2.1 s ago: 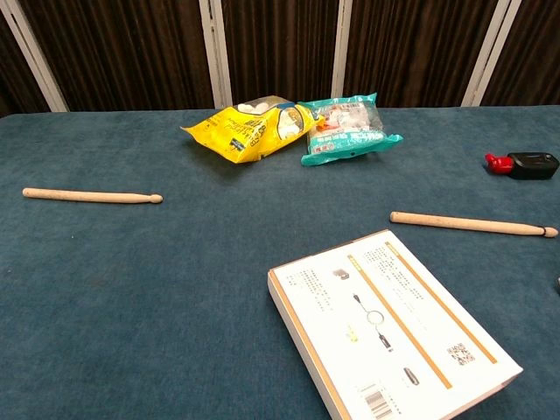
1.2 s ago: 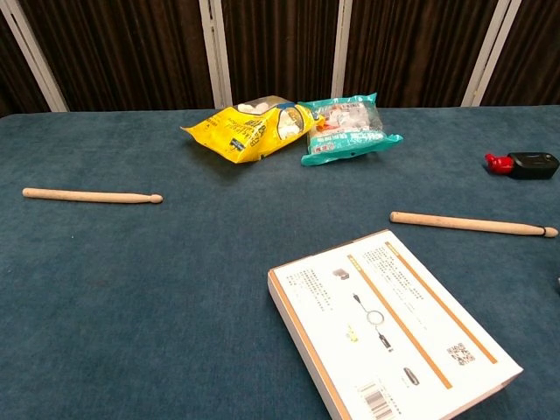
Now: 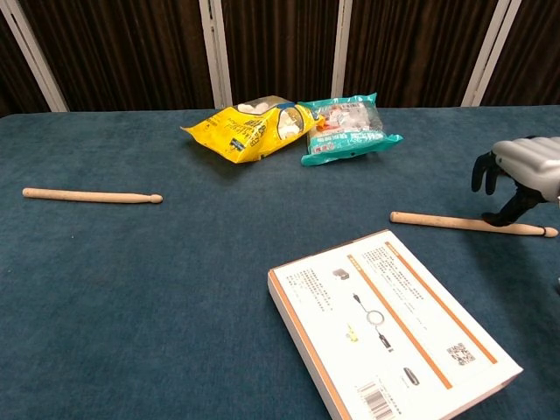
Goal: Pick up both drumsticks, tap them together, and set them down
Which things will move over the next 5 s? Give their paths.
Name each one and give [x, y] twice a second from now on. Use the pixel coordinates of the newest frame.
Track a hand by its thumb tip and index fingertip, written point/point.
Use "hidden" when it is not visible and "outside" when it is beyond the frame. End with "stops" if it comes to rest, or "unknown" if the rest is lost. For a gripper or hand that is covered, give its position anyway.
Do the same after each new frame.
wooden drumstick with black ring: [473, 225] [473, 225] [474, 225] [474, 226] [471, 226] [456, 225] [449, 199] [445, 102] [466, 24] [494, 2] [510, 2]
left robot hand: outside outside outside outside outside outside outside outside outside [6, 185]/[33, 147] [44, 200]/[62, 171]
right robot hand: [484, 216]/[475, 190] [490, 229]/[486, 209] [493, 235]/[492, 219] [486, 236]/[485, 220] [482, 237]/[480, 220] [466, 234]/[466, 220] [458, 210]/[458, 194] [460, 119]/[463, 101] [474, 42]/[483, 21] [486, 7]/[495, 0] [506, 11]/[518, 0]

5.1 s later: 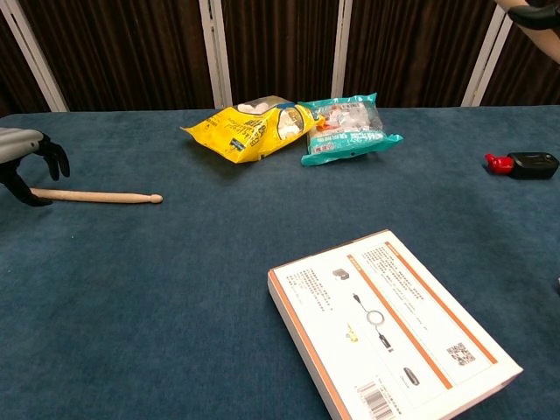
wooden drumstick with black ring: [512, 2] [526, 2] [526, 2] [522, 2] [527, 2] [520, 2] [509, 2] [489, 5] [439, 10] [370, 5] [336, 16]
plain wooden drumstick: [93, 197] [88, 199] [87, 201] [90, 201] [92, 199] [86, 196] [79, 190] [81, 163] [104, 108] [133, 59] [162, 54]
left robot hand: [50, 202]/[66, 175] [61, 209]/[66, 195] [61, 209]/[65, 198] [65, 210]/[71, 196] [68, 210]/[74, 195] [63, 207]/[68, 193] [57, 201]/[62, 186] [61, 176]/[64, 160] [76, 130]/[76, 111] [99, 95]/[95, 73] [133, 94]/[131, 69]
right robot hand: [509, 12]/[522, 0] [525, 14]/[537, 0] [527, 16]/[538, 0] [529, 20]/[540, 0] [534, 21]/[545, 0] [530, 24]/[541, 0] [521, 26]/[531, 0] [502, 29]/[511, 5] [456, 35]/[463, 13] [386, 28]/[392, 6] [352, 35]/[357, 13]

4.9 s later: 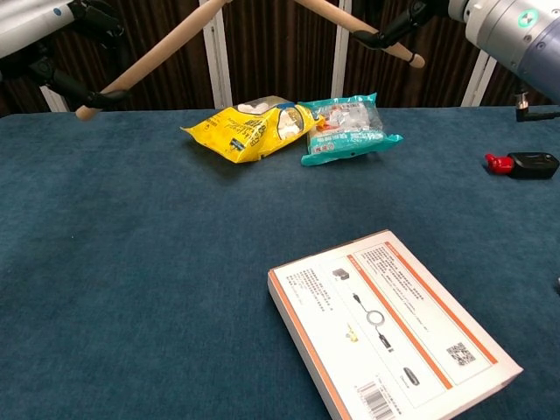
wooden drumstick with black ring: [338, 16] [325, 20] [316, 24] [310, 27] [310, 29] [309, 32] [328, 29] [371, 45] [379, 121] [381, 162] [378, 178]
plain wooden drumstick: [156, 55] [205, 49] [246, 50] [255, 40] [251, 37] [252, 37] [233, 48] [137, 92] [85, 146] [89, 189] [95, 209]
left robot hand: [126, 94]/[124, 70] [179, 89]/[175, 64] [219, 92]/[214, 70] [229, 83]/[224, 62] [227, 77]/[222, 56] [227, 78]/[222, 58] [205, 89]/[200, 68] [106, 118]/[104, 98] [52, 157]/[57, 140] [65, 195]/[70, 182] [64, 206]/[76, 192]
right robot hand: [353, 35]/[359, 12] [341, 37]/[344, 17] [332, 41]/[335, 22] [328, 44]/[331, 25] [329, 46]/[331, 28] [328, 49]/[331, 30] [342, 44]/[345, 25] [387, 61]/[390, 43] [394, 134]/[393, 116] [393, 172]/[391, 156] [389, 188]/[388, 173]

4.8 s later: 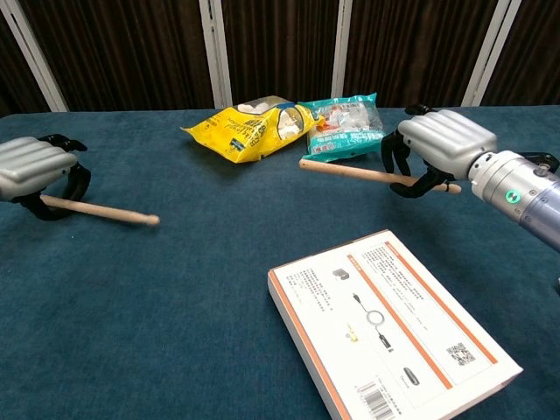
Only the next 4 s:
wooden drumstick with black ring: [380, 177] [376, 180] [387, 193] [395, 199] [405, 197] [403, 202] stops
left robot hand: [70, 209]/[75, 199] [56, 201]/[78, 180] [16, 172]/[48, 127] outside outside outside outside outside outside
right robot hand: [391, 186]/[389, 171] [387, 190]/[385, 175] [396, 203]/[395, 188] [405, 207]/[403, 193] [418, 203]/[412, 187] [432, 199]/[411, 169] [451, 192]/[425, 129] outside outside

